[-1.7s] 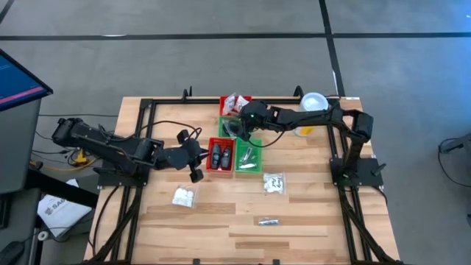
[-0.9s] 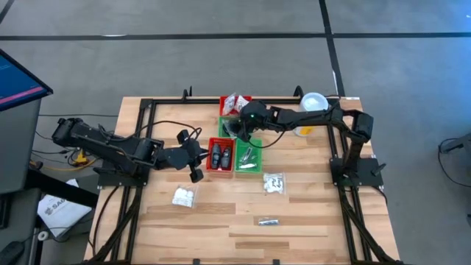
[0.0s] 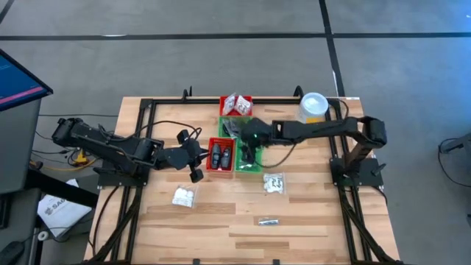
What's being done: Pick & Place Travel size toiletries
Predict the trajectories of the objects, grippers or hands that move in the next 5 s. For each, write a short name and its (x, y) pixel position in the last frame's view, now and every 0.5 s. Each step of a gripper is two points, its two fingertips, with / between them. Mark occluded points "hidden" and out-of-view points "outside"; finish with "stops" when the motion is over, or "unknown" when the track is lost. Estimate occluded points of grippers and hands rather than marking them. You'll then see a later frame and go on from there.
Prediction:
small toothpaste tube: (269, 222) (269, 222) (269, 222) (269, 222) (269, 222) (269, 222) (269, 222) (267, 218) (264, 209) (257, 191) hidden
robot's left gripper: (209, 151)/(210, 153) (209, 151)/(210, 153) (209, 151)/(210, 153) (210, 151)/(211, 153) (210, 151)/(211, 153) (210, 151)/(211, 153) (210, 151)/(211, 153) (211, 151)/(211, 153) (212, 151)/(213, 153) (221, 161)/(221, 163) (222, 162)/(222, 164)
robot's right gripper: (238, 147)/(240, 138) (252, 186)/(252, 178) (264, 219)/(264, 210) (270, 227)/(270, 219) (272, 225)/(273, 216) (273, 225)/(273, 215) (273, 227)/(274, 218) (273, 222)/(273, 220) (268, 214)/(268, 211) (260, 190)/(260, 188) (254, 165)/(255, 163)

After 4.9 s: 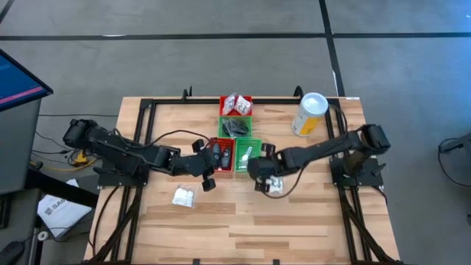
robot's right gripper: (255, 169)/(256, 167) (252, 157)/(253, 153) (249, 155)/(250, 151) (251, 169)/(252, 160) (264, 180)/(265, 170) (277, 178)/(279, 170) (282, 180)/(284, 174) (282, 183)/(284, 180) (279, 188)/(281, 185) stops

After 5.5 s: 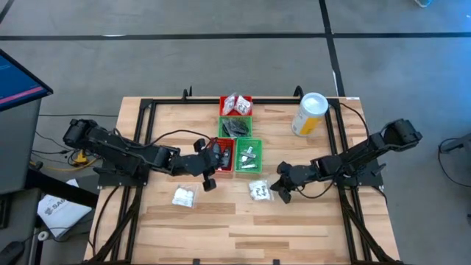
marked bag of cotton balls: (261, 190) (261, 188) (254, 179) (250, 154) (247, 134) (244, 114) (235, 104) stops
robot's right gripper: (270, 188)/(270, 188) (263, 191)/(263, 191) (258, 183)/(258, 183) (253, 158)/(253, 158) (251, 131)/(251, 131) (246, 115)/(246, 115) (236, 105)/(236, 105) (238, 100)/(238, 100) (237, 104)/(237, 104) stops

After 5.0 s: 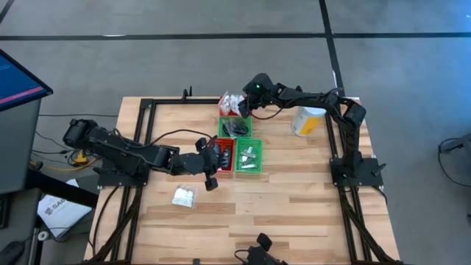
clear bag of cotton balls: (185, 197) (185, 197) (185, 197) (185, 197) (185, 197) (185, 197) hidden hidden (184, 194) (187, 186) (192, 181)
robot's left gripper: (226, 161)/(227, 163) (226, 160)/(227, 162) (222, 162)/(223, 164) (206, 186)/(206, 188) (193, 195)/(193, 201) (188, 199)/(188, 208) (187, 199)/(186, 208) (185, 203)/(185, 204) (186, 204)/(186, 205) (190, 192)/(190, 193) (194, 179)/(194, 180)
robot's right gripper: (238, 105)/(239, 104) (240, 98)/(245, 94) (236, 105)/(240, 101) (236, 126)/(238, 122) (232, 142)/(233, 137) (231, 144)/(232, 139) (231, 144)/(232, 139) (231, 144)/(232, 139) (231, 144)/(232, 139) (230, 147)/(230, 142) (224, 155)/(224, 149)

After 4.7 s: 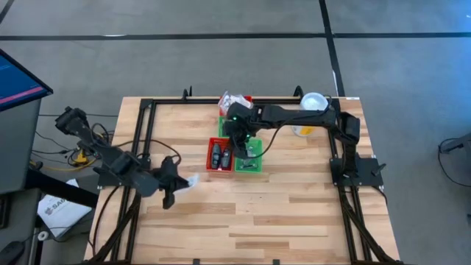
clear bag of cotton balls: (188, 183) (195, 179) (202, 175) (205, 173) (205, 174) (205, 174) (208, 171) (215, 147) (223, 121) (229, 102) (230, 99)
robot's left gripper: (190, 185)/(190, 185) (196, 179)/(196, 180) (200, 177)/(200, 177) (203, 177)/(203, 177) (203, 177)/(203, 177) (204, 173)/(203, 176) (204, 164)/(204, 171) stops
robot's right gripper: (228, 150)/(228, 145) (223, 158)/(223, 152) (221, 167)/(219, 161) (218, 170)/(215, 164) (215, 169)/(214, 165) (216, 169)/(216, 169) (218, 168)/(218, 168) (223, 148)/(223, 148) (228, 122)/(228, 122) (232, 105)/(232, 105) (233, 102)/(233, 102)

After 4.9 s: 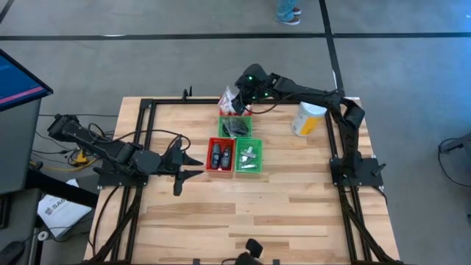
robot's right gripper: (232, 102)/(232, 102) (233, 101)/(233, 101) (233, 100)/(233, 100) (234, 101)/(234, 101) (236, 104)/(236, 104) (236, 105)/(236, 105) (234, 107)/(235, 106) (233, 108)/(237, 103) (231, 107)/(236, 102) (226, 111)/(228, 104) (223, 130)/(224, 122)

